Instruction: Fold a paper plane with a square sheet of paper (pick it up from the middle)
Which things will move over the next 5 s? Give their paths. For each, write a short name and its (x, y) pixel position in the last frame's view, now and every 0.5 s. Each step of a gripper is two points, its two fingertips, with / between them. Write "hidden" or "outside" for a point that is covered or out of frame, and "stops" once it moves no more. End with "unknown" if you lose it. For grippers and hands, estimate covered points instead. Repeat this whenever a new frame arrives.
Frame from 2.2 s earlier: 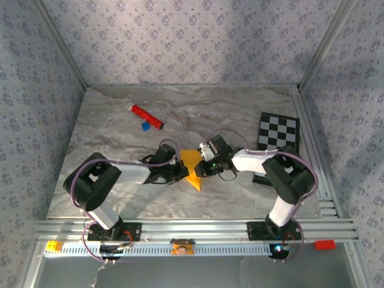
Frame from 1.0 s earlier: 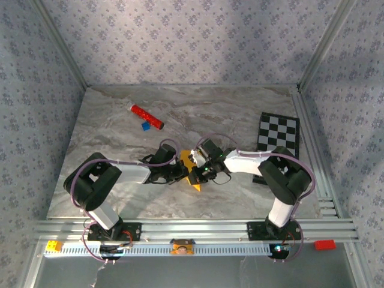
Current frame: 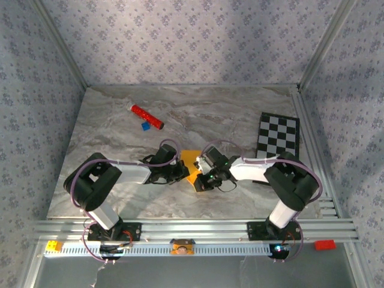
robot's left gripper: (189, 175)/(189, 175) (189, 175)/(189, 175) (189, 175)/(189, 175) (188, 175)/(189, 175) (190, 176)/(191, 176) (189, 177)/(189, 177) (181, 172)/(182, 172) (172, 170)/(173, 170) (186, 168)/(186, 168) (185, 173)/(185, 173) (185, 173)/(185, 173)
robot's right gripper: (196, 190)/(196, 190) (201, 190)/(201, 190) (197, 183)/(198, 183) (198, 184)/(198, 184) (198, 184)/(198, 184) (198, 184)/(199, 184) (198, 184)/(198, 184) (198, 184)/(198, 184) (199, 184)/(199, 184) (200, 184)/(200, 184) (190, 181)/(190, 181)

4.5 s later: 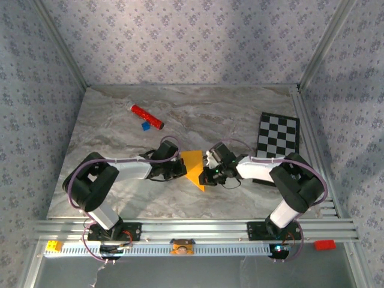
robot's left gripper: (185, 173)/(185, 173) (185, 173)/(185, 173) (186, 172)/(186, 172) (187, 172)/(187, 172) (186, 171)/(187, 171) (180, 166)/(186, 164) (176, 166)/(182, 164) (175, 168)/(181, 165) (177, 167)/(184, 164) (182, 166)/(187, 163) (184, 164)/(187, 163)
robot's right gripper: (199, 183)/(199, 184) (190, 181)/(190, 181) (196, 186)/(197, 186) (204, 187)/(205, 187) (204, 175)/(208, 175) (203, 173)/(206, 174) (199, 171)/(202, 171) stops

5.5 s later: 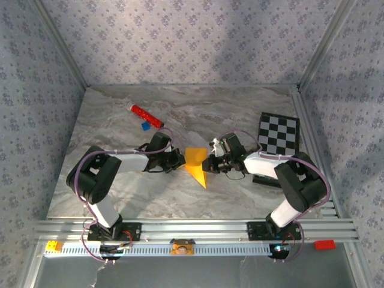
orange folded paper: (196, 164) (190, 162) (186, 162) (184, 163) (183, 162) stops
robot's left gripper: (185, 163)/(186, 163) (179, 161)/(179, 161) (176, 159)/(176, 159) (175, 161)/(175, 161) (176, 160)/(176, 160) (174, 160)/(176, 158) (171, 161)/(177, 155) (174, 160)/(179, 155) (177, 156)/(178, 155) stops
robot's right gripper: (201, 168)/(201, 168) (206, 164)/(211, 164) (190, 179)/(195, 174) (189, 177)/(193, 172) (188, 176)/(192, 172) (190, 174)/(191, 173) (191, 174)/(192, 174) (193, 174)/(193, 173) (193, 173)/(195, 171) stops

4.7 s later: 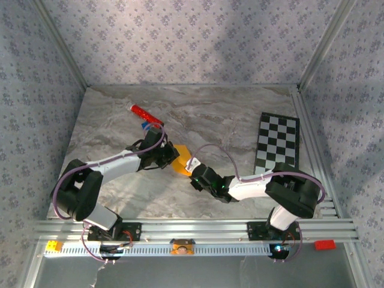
robot's left gripper: (178, 156)/(178, 156) (178, 156)/(178, 156) (178, 156)/(178, 156) (178, 155)/(178, 155) (178, 155)/(178, 155) (169, 155)/(175, 149) (167, 154)/(171, 150) (172, 157)/(173, 157) (178, 159)/(179, 158) (188, 158)/(188, 158) (190, 157)/(190, 156)

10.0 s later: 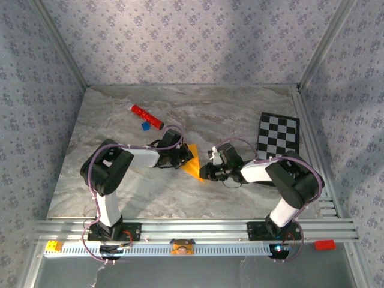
robot's right gripper: (199, 175)/(200, 175) (200, 176)/(201, 176) (202, 178)/(202, 178) (201, 178)/(203, 178) (203, 179)/(203, 179) (202, 179)/(204, 179) (204, 180)/(204, 180) (205, 179)/(207, 179) (195, 170)/(195, 170) (197, 176)/(197, 176) (200, 178)/(200, 178)

